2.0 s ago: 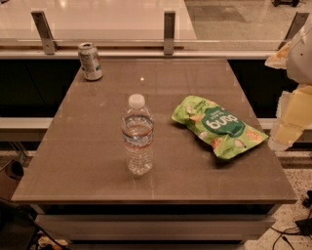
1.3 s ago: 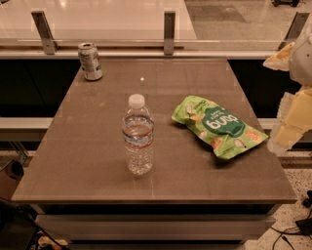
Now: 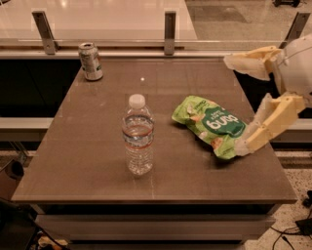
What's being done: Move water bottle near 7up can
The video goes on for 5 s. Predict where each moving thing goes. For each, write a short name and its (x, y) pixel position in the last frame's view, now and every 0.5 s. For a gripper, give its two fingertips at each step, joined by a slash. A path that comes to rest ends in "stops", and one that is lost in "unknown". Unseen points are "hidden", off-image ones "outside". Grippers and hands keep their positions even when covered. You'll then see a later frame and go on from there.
robot gripper: (225, 60)/(237, 151) (209, 53)/(215, 143) (207, 51)/(213, 141) (203, 67)/(206, 147) (196, 79)/(197, 152) (186, 87)/(186, 154) (174, 93)/(173, 156) (164, 93)/(163, 160) (158, 93)/(156, 163) (152, 94)/(149, 166) (140, 102)/(137, 160)

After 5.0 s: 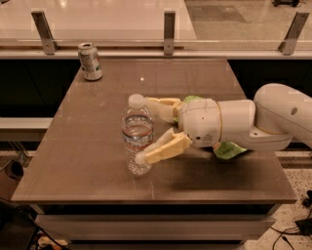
clear plastic water bottle: (138, 136) (138, 135) (135, 133) (142, 119) (149, 106) (156, 90) (162, 67) (159, 52) (150, 45) (142, 42) (137, 43)
robot gripper: (140, 102)/(137, 160) (136, 111)/(130, 146) (135, 113)/(128, 142) (141, 101)/(135, 127) (148, 88)/(141, 113) (155, 74)/(147, 95) (160, 54)/(153, 70) (156, 41)/(149, 52) (148, 35)/(141, 45) (140, 34)/(133, 43) (136, 35)/(129, 45)

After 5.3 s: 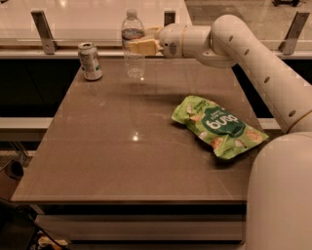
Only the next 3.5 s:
clear plastic water bottle: (134, 44) (124, 47) (118, 51) (114, 54) (113, 56) (111, 57) stops
robot gripper: (133, 37)/(126, 46) (123, 38)/(117, 48) (117, 41)/(110, 51) (112, 44)/(106, 54) (111, 46)/(104, 56) (109, 47)/(103, 57) (107, 47)/(101, 58) (106, 48)/(100, 59)

